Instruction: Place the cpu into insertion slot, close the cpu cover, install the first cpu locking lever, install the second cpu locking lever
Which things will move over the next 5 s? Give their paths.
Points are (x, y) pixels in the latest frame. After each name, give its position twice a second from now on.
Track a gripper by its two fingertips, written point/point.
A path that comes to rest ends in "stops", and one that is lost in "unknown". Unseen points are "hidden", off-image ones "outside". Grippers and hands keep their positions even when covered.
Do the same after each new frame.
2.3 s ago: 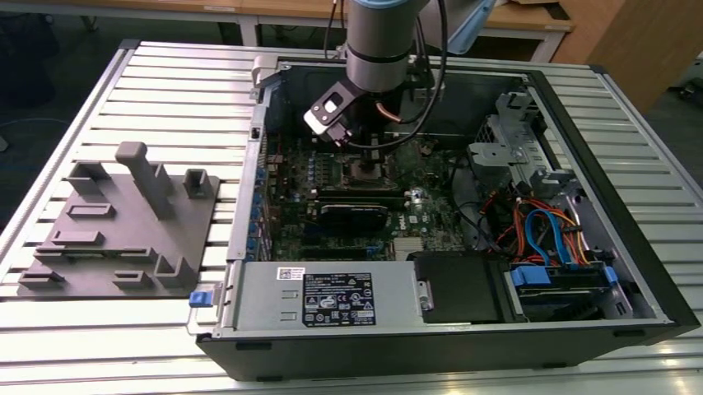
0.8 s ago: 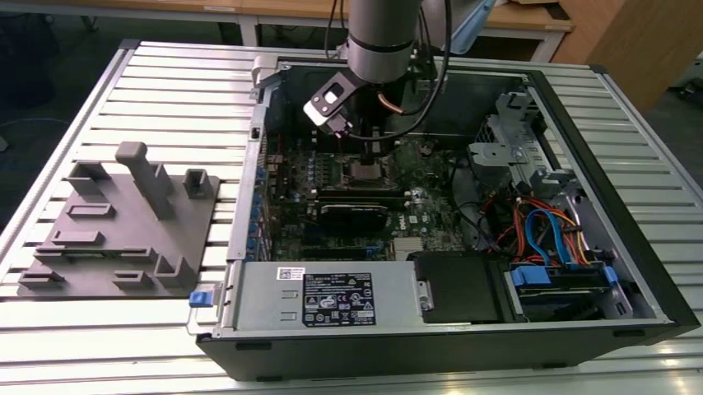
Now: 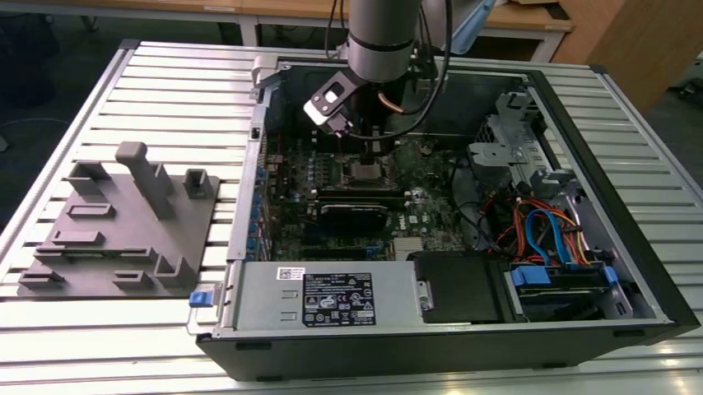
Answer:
gripper: (366, 171)/(366, 170) (369, 171)/(369, 170) (370, 165)/(370, 164) (371, 158)/(371, 157) (372, 152)/(372, 152) stops

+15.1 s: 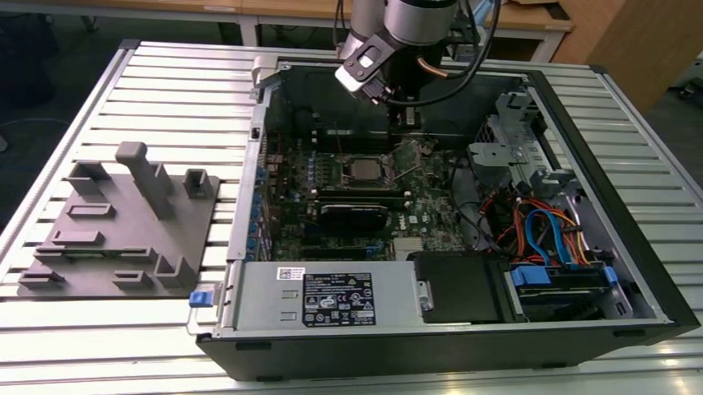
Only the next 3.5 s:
gripper: (392, 149)/(392, 149) (392, 149)/(392, 149) (395, 149)/(395, 149) (397, 149)/(397, 149) (397, 149)/(397, 149) (398, 149)/(398, 149) (402, 150)/(402, 149) (407, 150)/(407, 150)

